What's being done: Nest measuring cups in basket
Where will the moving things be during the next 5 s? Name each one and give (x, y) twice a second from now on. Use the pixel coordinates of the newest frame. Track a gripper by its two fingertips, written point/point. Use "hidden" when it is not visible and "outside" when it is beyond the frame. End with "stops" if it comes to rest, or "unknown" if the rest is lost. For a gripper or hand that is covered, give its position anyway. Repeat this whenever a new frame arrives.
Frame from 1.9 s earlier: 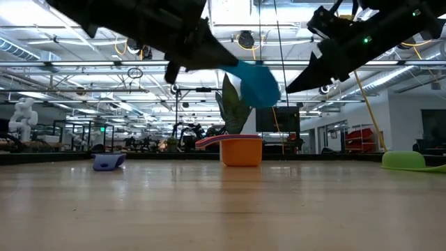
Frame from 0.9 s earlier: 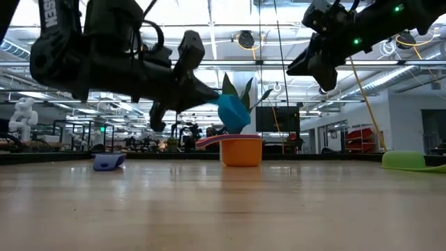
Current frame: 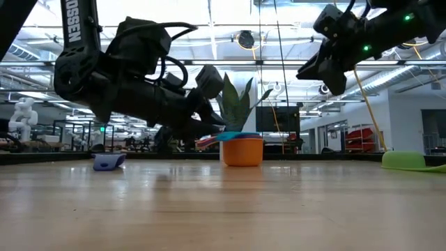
robot's left gripper: (221, 129)/(226, 123) (227, 111)/(239, 103) (253, 137)/(266, 136) (241, 147)/(246, 148) (226, 152)/(231, 153) (219, 153)/(223, 155) (223, 100)/(228, 100) (199, 136)/(218, 142) (201, 149)/(216, 154) (212, 153)/(220, 154) (207, 151)/(220, 153)
robot's right gripper: (299, 75)/(300, 71) (309, 69)/(311, 66) (309, 65)/(310, 62) stops

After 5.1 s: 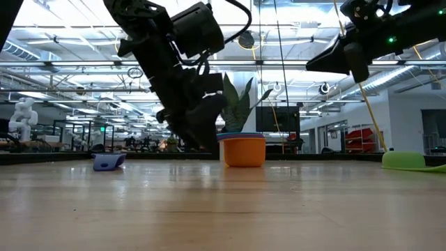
yellow measuring cup: hidden hidden hidden hidden (233, 151) (242, 122) (258, 74) (273, 26) (280, 4) (280, 0) (279, 0)
robot's left gripper: (203, 152)/(217, 155) (174, 160)/(184, 168) (166, 162)/(177, 172) (163, 162)/(175, 172) (163, 161)/(175, 171) (161, 160)/(174, 170) (184, 104)/(200, 103) (240, 61)/(259, 53) (261, 60)/(282, 48) (271, 37)/(292, 20) (283, 25)/(291, 18)
robot's right gripper: (308, 65)/(309, 63) (291, 99)/(291, 97) (257, 135)/(256, 131) (252, 154)/(249, 145) (249, 153)/(248, 151) (242, 138)/(242, 138) (263, 92)/(263, 92) (276, 41)/(276, 41) (287, 5)/(287, 5) (288, 0)/(288, 1) (285, 1)/(285, 1)

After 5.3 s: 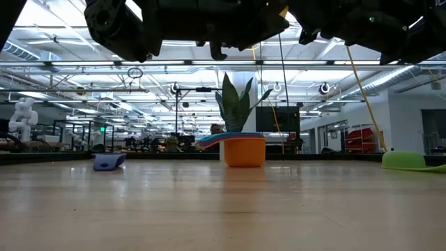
yellow measuring cup: (278, 0) (272, 2) (242, 43) (231, 61) (233, 63) (232, 65) (233, 65) (234, 66) (234, 66) (233, 65) (239, 53)
robot's left gripper: (285, 23)/(289, 20) (275, 27)/(275, 27) (200, 71)/(200, 71) (195, 92)/(196, 92) (194, 93)/(195, 93) (192, 94)/(193, 94) (192, 94)/(193, 94) (192, 93)/(192, 94) (192, 93)/(192, 93) (192, 93)/(193, 93) (189, 88)/(198, 88)
robot's right gripper: (285, 1)/(285, 1) (283, 21)/(281, 23) (289, 48)/(286, 50) (277, 51)/(276, 49) (261, 49)/(261, 46) (259, 51)/(259, 50) (259, 51)/(259, 51) (261, 57)/(260, 55) (265, 58)/(264, 55) (264, 55)/(264, 54) (267, 52)/(267, 52)

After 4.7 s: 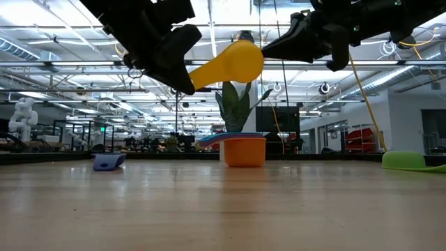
yellow measuring cup: (233, 64) (243, 46) (251, 22) (255, 6) (257, 1) (259, 0) (259, 0) (246, 30) (238, 75) (238, 105) (238, 115)
robot's left gripper: (193, 91)/(195, 91) (182, 77)/(193, 78) (204, 43)/(212, 42) (208, 19)/(217, 18) outside outside outside (203, 6)/(203, 6) (202, 58)/(202, 58) (209, 83)/(209, 84) (211, 95)/(211, 95)
robot's right gripper: (263, 54)/(263, 54) (273, 43)/(273, 43) (284, 15)/(284, 15) (285, 8)/(285, 8) outside outside outside (294, 38)/(294, 38) (302, 46)/(302, 45) stops

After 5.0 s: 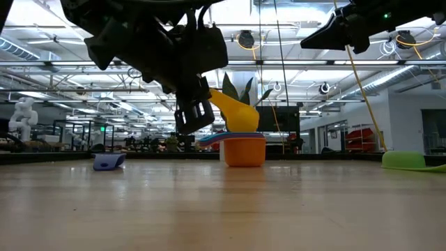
yellow measuring cup: (238, 115) (241, 121) (240, 124) (240, 131) (238, 137) stops
robot's left gripper: (211, 95)/(211, 95) (213, 98)/(214, 102) (211, 93)/(215, 109) (205, 102)/(212, 120) (198, 116)/(203, 130) (181, 105)/(186, 108) (142, 130)/(149, 131) (127, 134)/(148, 133) (152, 132)/(177, 124) (170, 119)/(193, 110) (179, 111)/(201, 99)
robot's right gripper: (302, 44)/(302, 43) (303, 43)/(303, 42) (303, 43)/(303, 42) (305, 38)/(305, 38) (308, 31)/(308, 31) (308, 32)/(308, 31) (308, 32)/(308, 32) (311, 41)/(310, 41) (319, 54)/(317, 55) (357, 69)/(348, 76) outside/(423, 131)

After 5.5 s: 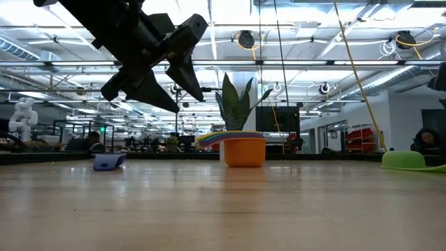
green measuring cup: (410, 162) (408, 162) (401, 152) (379, 122) (350, 103) (316, 92) (289, 88) (271, 87) (267, 92) (247, 70) (233, 53)
robot's left gripper: (180, 110)/(202, 99) (180, 109)/(202, 98) (207, 88)/(228, 73) (250, 9)/outside (291, 9)/outside (301, 27)/(319, 14) (296, 51)/(309, 44) (291, 64)/(299, 61) (290, 71)/(291, 71) (259, 58)/(260, 58) (252, 12)/(252, 12)
robot's right gripper: outside/(440, 148) outside/(445, 158) (437, 136)/(436, 136) (412, 90)/(412, 90) (385, 61)/(385, 61) (354, 56)/(354, 56) (318, 56)/(318, 56) (302, 61)/(302, 61) (299, 57)/(299, 57) (300, 47)/(297, 46) (295, 35)/(294, 36)

